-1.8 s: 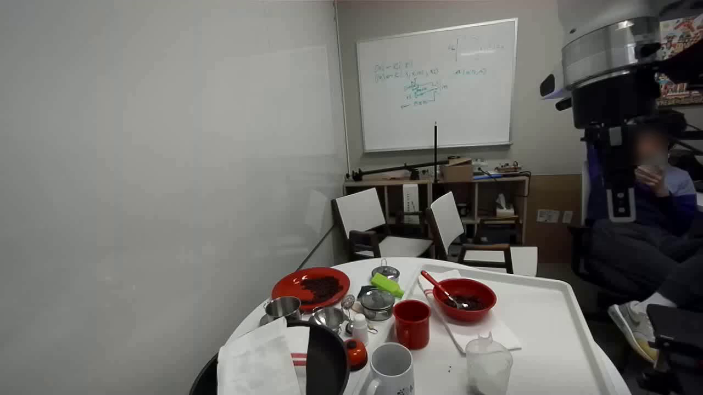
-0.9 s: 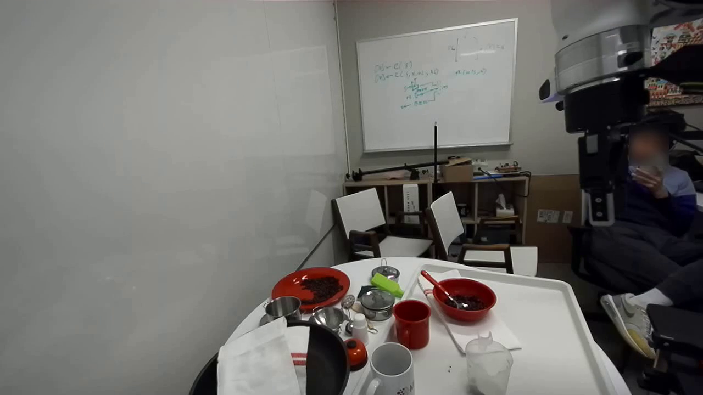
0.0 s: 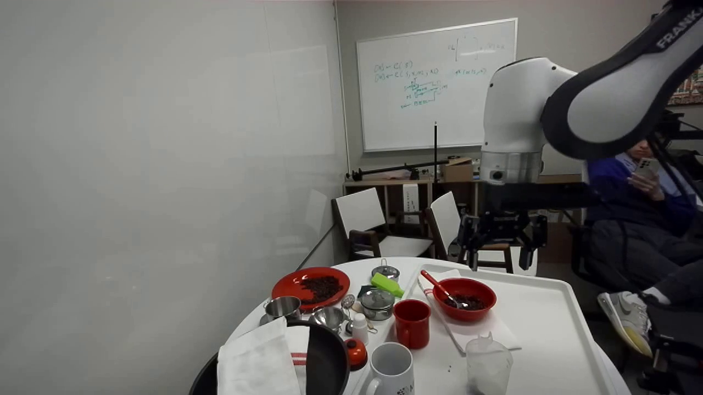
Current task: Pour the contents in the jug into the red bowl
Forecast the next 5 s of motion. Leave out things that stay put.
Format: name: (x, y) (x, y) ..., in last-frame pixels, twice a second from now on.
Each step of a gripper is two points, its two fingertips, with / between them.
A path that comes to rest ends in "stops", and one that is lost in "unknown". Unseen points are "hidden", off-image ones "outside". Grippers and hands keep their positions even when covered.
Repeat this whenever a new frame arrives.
translucent plastic measuring jug: (489, 368) (489, 368) (489, 368) (489, 368) (489, 368) (489, 368) (489, 368) (488, 366) (477, 348) (457, 298) (457, 272)
gripper: (520, 268)/(474, 269) (514, 289)/(471, 290) (511, 291)/(468, 292) (507, 304)/(464, 306) (499, 317)/(456, 319) (505, 325)/(462, 328) (504, 334)/(464, 336) (491, 341)/(475, 342) (475, 327)/(463, 327) (459, 273)/(449, 273) (458, 251)/(448, 251)

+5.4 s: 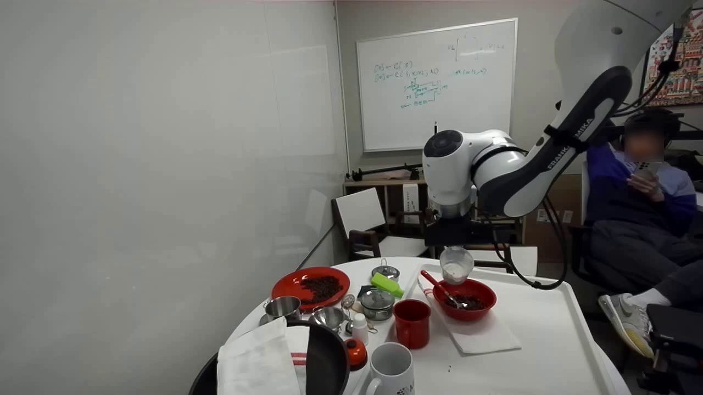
translucent plastic measuring jug: (456, 264) (459, 256) hidden (464, 222) (467, 224) (470, 226) hidden hidden hidden hidden (465, 326)
gripper: (460, 246)/(450, 246) (462, 239)/(453, 238) (467, 224)/(458, 223) (468, 219)/(459, 218) (466, 215)/(457, 215) (465, 213)/(457, 213) (453, 224)/(445, 225) (447, 222)/(439, 225) (441, 231)/(433, 235) (440, 253)/(431, 258) (448, 288)/(439, 293)

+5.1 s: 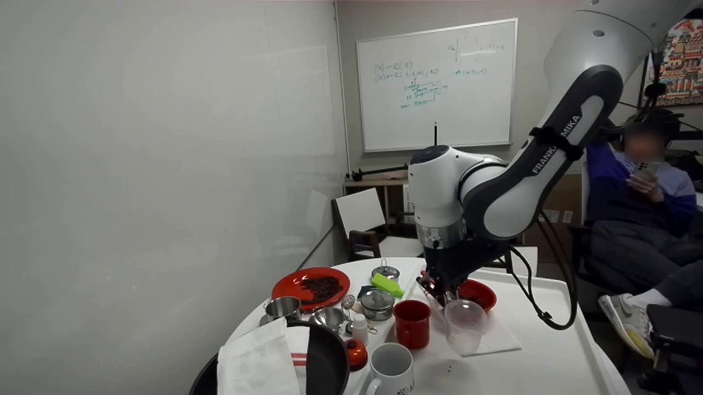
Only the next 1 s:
translucent plastic measuring jug: (465, 326) (497, 356) (494, 366)
gripper: (452, 299)/(443, 304) (484, 331)/(475, 337) (484, 336)/(474, 341)

